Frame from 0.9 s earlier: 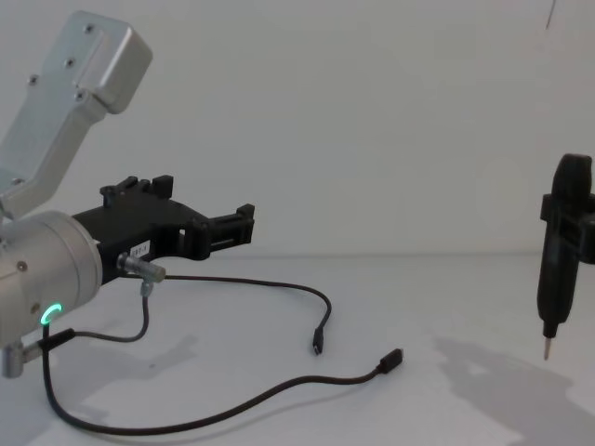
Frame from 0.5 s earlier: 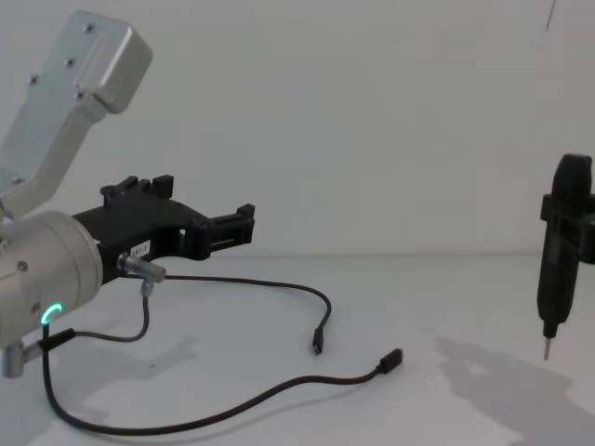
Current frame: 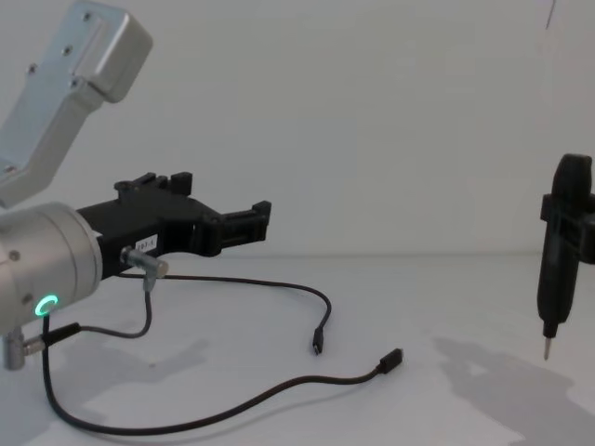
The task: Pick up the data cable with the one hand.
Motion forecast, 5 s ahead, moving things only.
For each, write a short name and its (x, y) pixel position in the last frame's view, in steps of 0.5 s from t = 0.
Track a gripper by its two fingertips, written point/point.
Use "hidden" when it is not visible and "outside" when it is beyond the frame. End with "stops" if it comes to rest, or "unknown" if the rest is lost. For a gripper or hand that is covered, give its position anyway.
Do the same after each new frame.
black data cable: (191, 348) (191, 348) (191, 348) (191, 348) (191, 348) (194, 350) (191, 342) (177, 328) (167, 318) (165, 314) (165, 314)
black voltage tester pen: (562, 248) (562, 248) (562, 248) (562, 248) (562, 248) (562, 248) (562, 248) (560, 246) (517, 194) (456, 143) (417, 136)
robot's left gripper: (194, 175)/(269, 206) (226, 199)/(294, 232) (252, 288)/(307, 331) (265, 366)/(310, 422) (288, 371)/(327, 414) (320, 377)/(337, 394) (319, 352)/(323, 355) (278, 302)/(282, 305) (259, 284)/(263, 286) (254, 278)/(257, 280) (253, 277)/(256, 279)
robot's right gripper: (550, 209)/(575, 206) (550, 209)/(575, 206) (550, 209)/(575, 206) (550, 209)/(575, 206) (550, 209)/(574, 206) (550, 209)/(575, 206) (550, 209)/(575, 206) (550, 209)/(574, 206) (519, 156)/(544, 155) (442, 95)/(466, 96) (412, 97)/(436, 98)

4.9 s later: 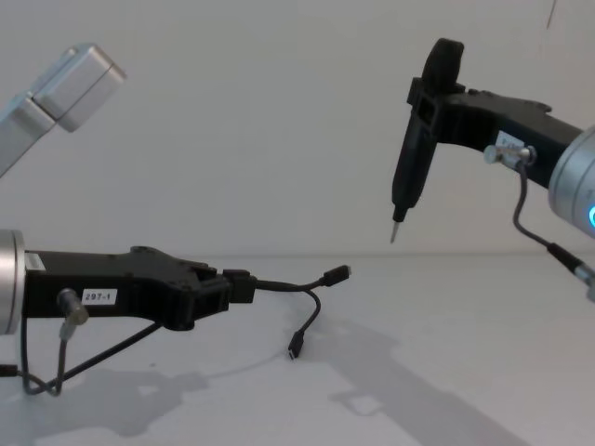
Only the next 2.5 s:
black voltage tester pen: (424, 133) (391, 149) (374, 160) (374, 166) (375, 172) (376, 177)
robot's right gripper: (418, 94)/(442, 95) (386, 110)/(409, 111) (368, 121)/(390, 122) (374, 135)/(396, 136) (374, 139)/(395, 140) (371, 139)/(392, 141)

